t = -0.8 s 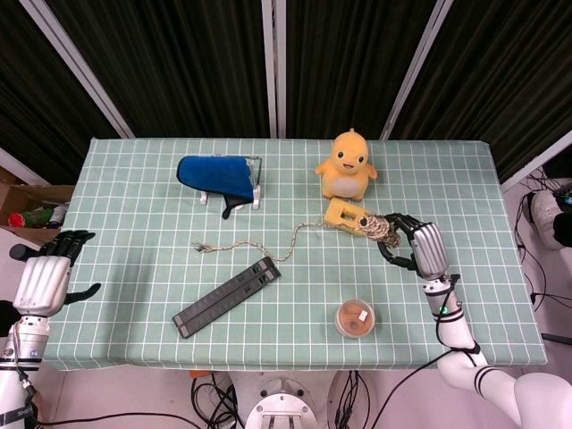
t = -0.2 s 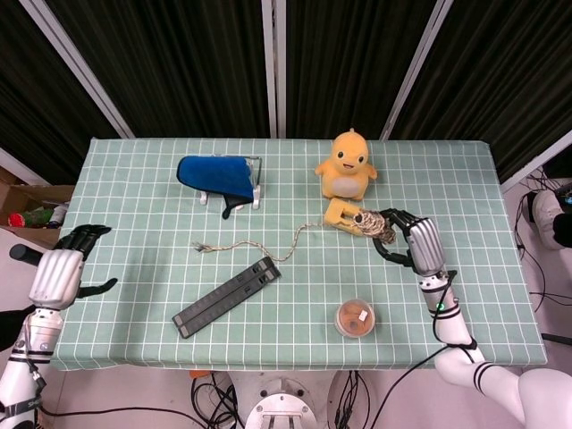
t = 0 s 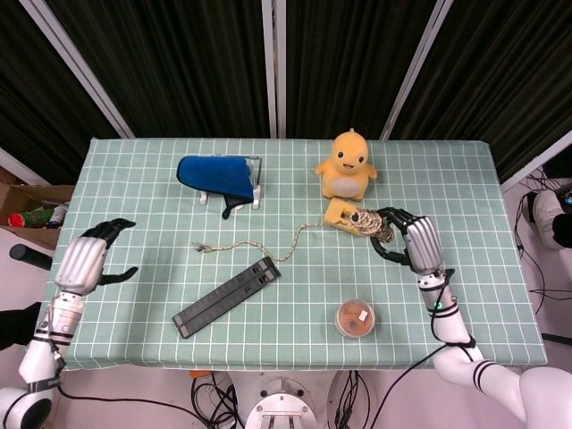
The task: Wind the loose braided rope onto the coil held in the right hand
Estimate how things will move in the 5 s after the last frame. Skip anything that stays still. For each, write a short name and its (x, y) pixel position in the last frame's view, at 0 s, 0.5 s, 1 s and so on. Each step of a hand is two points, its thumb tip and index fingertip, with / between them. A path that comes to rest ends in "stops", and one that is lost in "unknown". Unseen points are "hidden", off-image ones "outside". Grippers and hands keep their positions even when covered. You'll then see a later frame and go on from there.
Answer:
braided rope coil with loose end: (359, 224) (361, 223) (365, 220) (366, 219) (367, 218) (366, 219) (367, 218) (365, 217) (348, 209) (302, 202) (279, 214)
left robot hand: (137, 269)/(135, 223) (183, 256)/(187, 232) (200, 256)/(205, 240) (204, 253)/(207, 241) (207, 251)/(209, 242) (207, 249)/(209, 242) (207, 247)/(209, 241) (209, 241)/(210, 235) (210, 232)/(210, 225) (237, 218)/(236, 211) (310, 188)/(310, 179)
right robot hand: (373, 238)/(375, 213) (375, 234)/(378, 209) (378, 231)/(382, 207) (380, 230)/(384, 206) (381, 230)/(385, 206) (381, 231)/(384, 206) (382, 230)/(385, 206) (379, 229)/(383, 204) (361, 220)/(364, 194) (315, 212)/(316, 186) (280, 220)/(287, 196)

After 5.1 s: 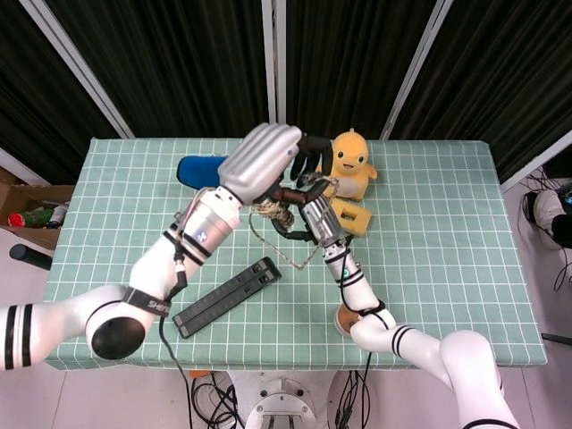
braided rope coil with loose end: (276, 217) (278, 232) (324, 234) (359, 205) (346, 195) (310, 200) (262, 229) (257, 251) (279, 248) (309, 230) (319, 223)
left robot hand: (326, 181)/(326, 173) (252, 122)/(247, 115) (190, 156)/(189, 148) (168, 198)/(167, 190) (171, 220)/(169, 213) (202, 235)/(200, 227) (262, 220)/(262, 211) (267, 175)/(267, 166) (216, 151)/(214, 144) (185, 174)/(183, 166) (179, 187)/(177, 180)
right robot hand: (273, 222)/(282, 199) (289, 256)/(283, 226) (333, 256)/(337, 223) (363, 229)/(375, 191) (351, 213)/(364, 181) (318, 214)/(325, 184) (271, 245)/(267, 212) (265, 273)/(257, 237) (290, 275)/(288, 235) (316, 255)/(322, 218) (326, 247)/(333, 210)

